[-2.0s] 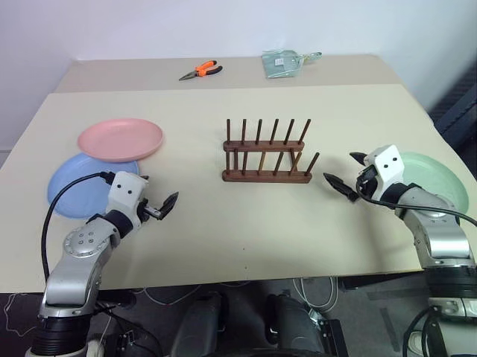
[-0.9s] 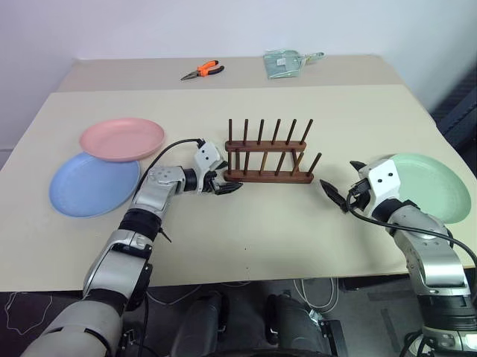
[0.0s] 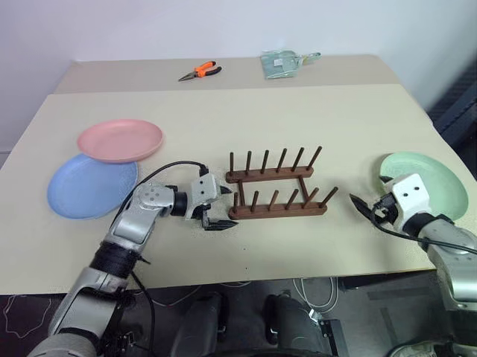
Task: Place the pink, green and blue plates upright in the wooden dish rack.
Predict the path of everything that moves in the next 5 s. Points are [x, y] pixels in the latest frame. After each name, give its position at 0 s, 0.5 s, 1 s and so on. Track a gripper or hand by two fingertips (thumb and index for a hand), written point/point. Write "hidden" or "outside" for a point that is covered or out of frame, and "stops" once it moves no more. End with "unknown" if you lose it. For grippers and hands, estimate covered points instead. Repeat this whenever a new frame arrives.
wooden dish rack: [277, 189] [280, 189] [274, 161] [274, 161] [279, 161] [278, 161] [276, 160] stops
pink plate: [121, 140] [124, 140] [124, 140] [124, 140] [130, 135] [143, 122] [211, 98] [280, 74] [343, 56] [331, 108] [323, 128]
left gripper: [233, 192]/[238, 223] [247, 231]/[251, 244] [241, 187]/[248, 195] [145, 122]/[180, 123] [103, 139]/[102, 147] [114, 143]/[115, 148] [127, 122]/[136, 123] [139, 101]/[157, 97] [165, 124]/[187, 130] [222, 192]/[235, 211] [232, 197]/[244, 217]
right gripper: [349, 193]/[379, 177] [324, 222]/[328, 220] [308, 189]/[312, 187] [277, 208]/[297, 183] [271, 205]/[290, 180] [278, 193]/[296, 170] [292, 160]/[306, 145] [307, 128]/[317, 121] [330, 104]/[348, 103] [321, 143]/[337, 138] [324, 160]/[345, 147]

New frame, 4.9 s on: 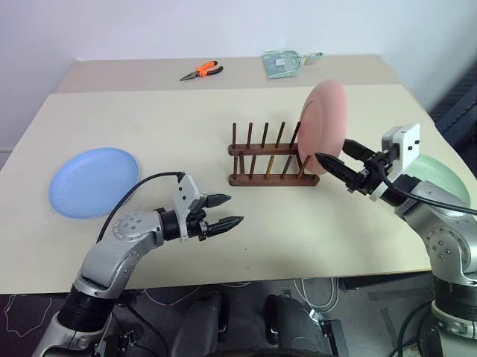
green plate: [424, 187] [425, 186] [429, 185] [406, 52] [310, 84] [286, 124] [285, 132] [285, 132] [285, 132] [285, 132] [280, 131]
blue plate: [94, 183] [94, 183] [94, 183] [95, 183] [99, 180] [95, 182] [94, 183] [94, 183] [95, 184] [130, 118] [128, 108]
left gripper: [231, 197]/[244, 217] [234, 198]/[246, 219] [236, 199]/[248, 219] [230, 194]/[243, 213] [220, 186]/[234, 203] [219, 184]/[232, 202] [203, 168]/[224, 187] [56, 149]/[81, 136] [78, 193]/[77, 201] [100, 132]/[101, 137] [123, 91]/[125, 96]
right gripper: [315, 153]/[337, 140] [363, 186]/[377, 175] [395, 202]/[402, 193] [381, 81]/[394, 79] [303, 87]/[317, 88] [279, 102]/[297, 101] [275, 97]/[305, 78] [229, 138]/[247, 90] [207, 164]/[218, 114] [212, 164]/[224, 115] [207, 155]/[218, 107]

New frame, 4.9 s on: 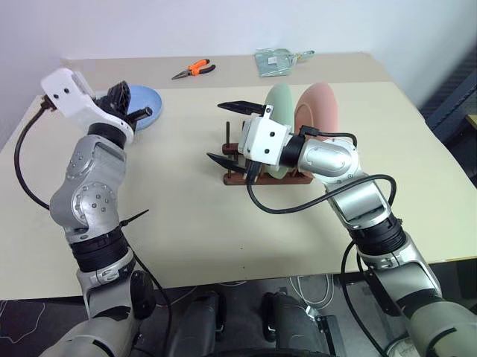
left gripper: [124, 81]/[127, 86] [118, 129]/[114, 137] [128, 128]/[124, 135] [134, 126]/[131, 132] [137, 119]/[132, 129] [126, 118]/[143, 128] [117, 129]/[158, 135] [123, 130]/[165, 136] [122, 131]/[164, 137] [114, 135]/[156, 140] [108, 137]/[150, 142]
right gripper: [206, 153]/[217, 105] [212, 161]/[222, 118] [217, 169]/[229, 127] [221, 174]/[233, 133] stops

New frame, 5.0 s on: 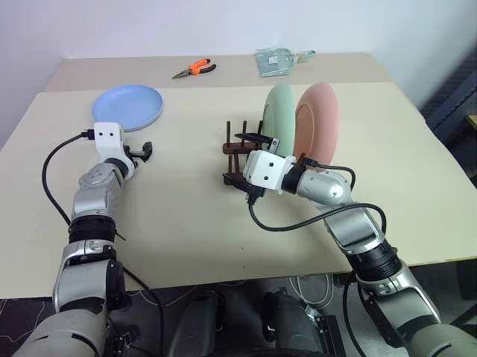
blue plate: [127, 108] [127, 108] [127, 108] [127, 108] [127, 108] [130, 118] [131, 125] [131, 125] [131, 125] [151, 110] [183, 85]
left gripper: [108, 137]/[150, 142] [109, 136]/[152, 140] [110, 134]/[153, 139] [110, 134]/[154, 139] [110, 133]/[154, 138] [109, 132]/[151, 136] [126, 135]/[162, 143] [130, 136]/[150, 146] [115, 133]/[116, 143] [131, 115]/[129, 123] [152, 89]/[151, 97]
right gripper: [221, 174]/[234, 135] [222, 174]/[234, 135] [222, 174]/[234, 135] [222, 173]/[234, 134] [222, 173]/[233, 133] [222, 173]/[233, 133] [222, 173]/[233, 133] [221, 173]/[233, 134] [221, 174]/[233, 135] [219, 168]/[227, 129] [214, 157]/[216, 118]
human hand on the left: outside outside [468, 144]/[458, 141] [360, 101]/[351, 97] [215, 88]/[205, 86] [177, 109]/[164, 108] [321, 71]/[312, 67] outside outside outside outside

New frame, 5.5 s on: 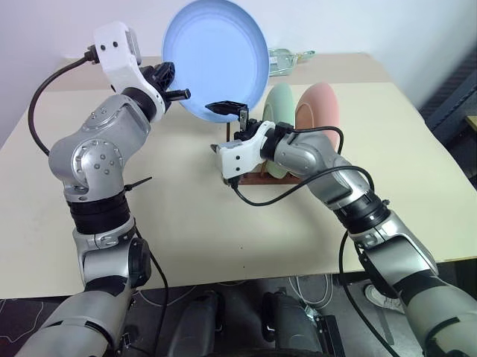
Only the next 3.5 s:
blue plate: [215, 60] [205, 57] [188, 50] [198, 44] [220, 85] [235, 118] [238, 126] [244, 132]
left gripper: [172, 64]/[174, 71] [120, 72]/[134, 72] [50, 80]/[82, 73] [90, 124]/[124, 128] [144, 152]/[170, 162] [179, 170]/[201, 184] [180, 171]/[201, 185] [174, 170]/[195, 184]
right gripper: [210, 146]/[205, 106] [206, 131]/[201, 104] [196, 116]/[191, 102] [194, 91]/[199, 86] [212, 101]/[223, 99] [232, 107]/[249, 104] [268, 83]/[295, 64] [333, 71]/[369, 45]

